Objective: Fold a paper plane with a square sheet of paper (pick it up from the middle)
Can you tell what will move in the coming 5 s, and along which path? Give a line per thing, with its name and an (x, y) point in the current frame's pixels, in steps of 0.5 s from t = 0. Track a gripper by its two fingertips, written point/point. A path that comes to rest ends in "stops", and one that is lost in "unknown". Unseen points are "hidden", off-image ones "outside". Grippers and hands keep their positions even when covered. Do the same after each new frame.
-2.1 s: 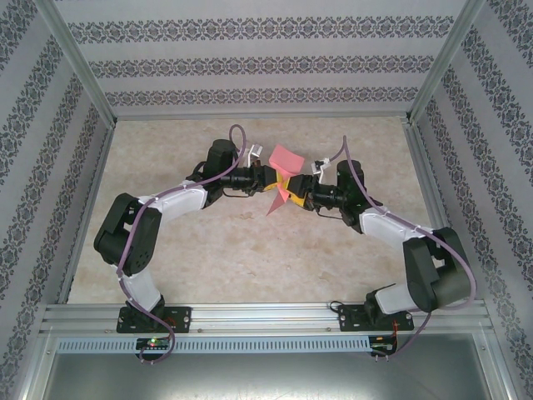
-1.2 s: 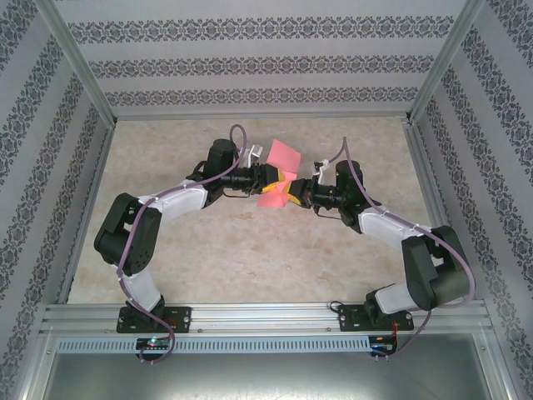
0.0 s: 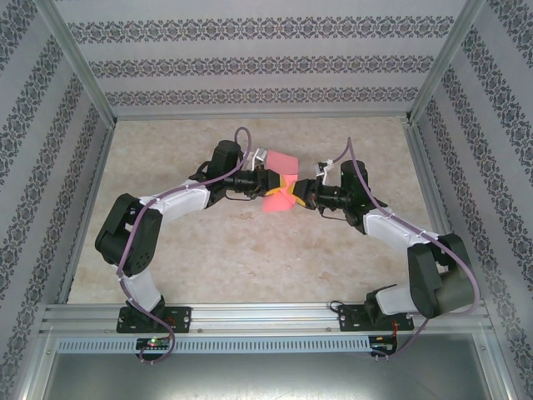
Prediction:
pink folded paper: (281, 181) (282, 187) (299, 193) (329, 202) (300, 208) (282, 210) (278, 207) stops
robot's left gripper: (284, 187)/(286, 185) (282, 187)/(288, 183) (268, 183)/(278, 176) (250, 178)/(260, 172) (226, 193)/(237, 185) (215, 199)/(226, 191) (232, 200)/(242, 193) (266, 195)/(274, 192) (276, 205)/(284, 203) (276, 208)/(283, 206) (276, 209)/(283, 208)
robot's right gripper: (288, 191)/(289, 193) (290, 195)/(290, 196) (306, 202)/(307, 203) (329, 208)/(330, 208) (293, 218)/(298, 216) (266, 224)/(277, 219) (278, 212)/(292, 211) (286, 222)/(293, 223) (290, 223)/(292, 224) (289, 221)/(294, 223) (286, 220)/(287, 220)

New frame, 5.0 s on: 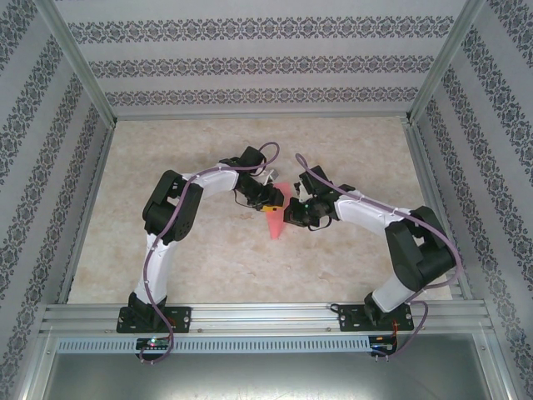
robot's left gripper: (276, 209)/(283, 208) (276, 209)/(283, 207) (267, 197)/(275, 195) (265, 201)/(272, 200) stops
robot's right gripper: (286, 220)/(287, 220) (283, 218)/(283, 219) (281, 218)/(281, 218) (277, 216)/(277, 216) (273, 216)/(274, 216) (273, 218)/(274, 218) (273, 218)/(274, 218) (273, 217)/(274, 217) (274, 217)/(275, 218) (273, 217)/(278, 219) (268, 215)/(276, 218)

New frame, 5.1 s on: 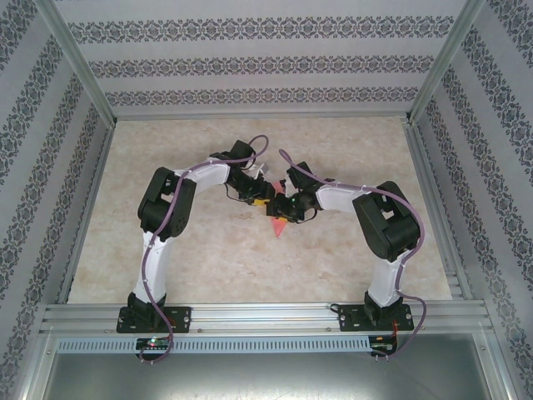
robot's left gripper: (267, 203)/(274, 201) (270, 198)/(272, 197) (271, 206)/(271, 206) (270, 212)/(270, 212) (267, 216)/(268, 216) (267, 216)/(268, 216) (267, 216)/(268, 216) (267, 216)/(268, 216) (267, 215)/(268, 215) (269, 207)/(271, 206) (279, 222)/(282, 222)
robot's right gripper: (268, 215)/(276, 218) (269, 216)/(274, 218) (272, 218)/(273, 218) (273, 218)/(273, 218) (273, 217)/(273, 217) (279, 211)/(280, 212) stops

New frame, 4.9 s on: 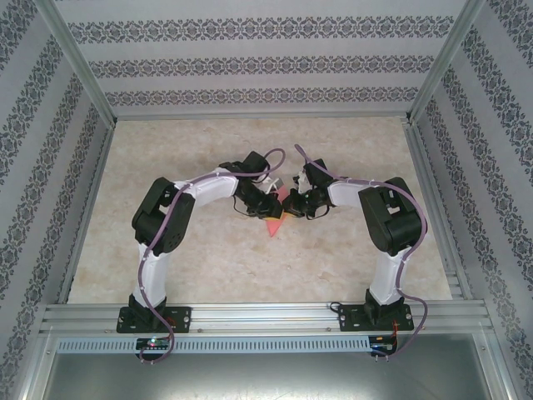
robot's left gripper: (279, 219)/(281, 219) (276, 228)/(279, 228) (275, 231)/(277, 231) (275, 232)/(277, 232) (274, 233)/(276, 233) (271, 240)/(274, 240) (270, 246)/(272, 246) (276, 212)/(278, 212) (272, 222)/(275, 222) stops
robot's right gripper: (282, 212)/(283, 212) (281, 213)/(281, 213) (281, 213)/(282, 213) (282, 213)/(282, 213) (282, 214)/(283, 214) (282, 214)/(282, 215) (282, 215)/(282, 215) (282, 215)/(282, 215) (282, 214)/(283, 215) (289, 210)/(290, 211) (290, 204)/(290, 204)

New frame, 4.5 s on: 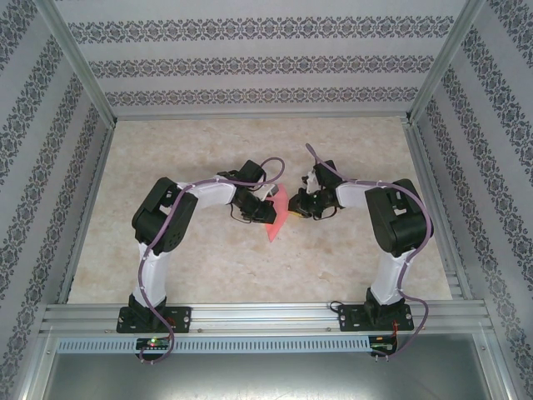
robot's left gripper: (271, 224)/(273, 224) (271, 223)/(273, 224) (272, 223)/(273, 224) (270, 224)/(272, 224) (276, 218)/(278, 218) (281, 230)/(283, 231) (275, 239)/(277, 239) (270, 246)/(272, 246) (278, 222)/(280, 223) (271, 225)/(273, 226) (267, 225)/(269, 226)
robot's right gripper: (289, 210)/(291, 211) (290, 204)/(290, 204) (281, 216)/(281, 216) (287, 212)/(288, 212) (287, 212)/(287, 212) (287, 212)/(288, 212) (288, 213)/(288, 213) (288, 214)/(288, 214) (287, 207)/(291, 209) (287, 209)/(294, 212) (284, 210)/(291, 214)

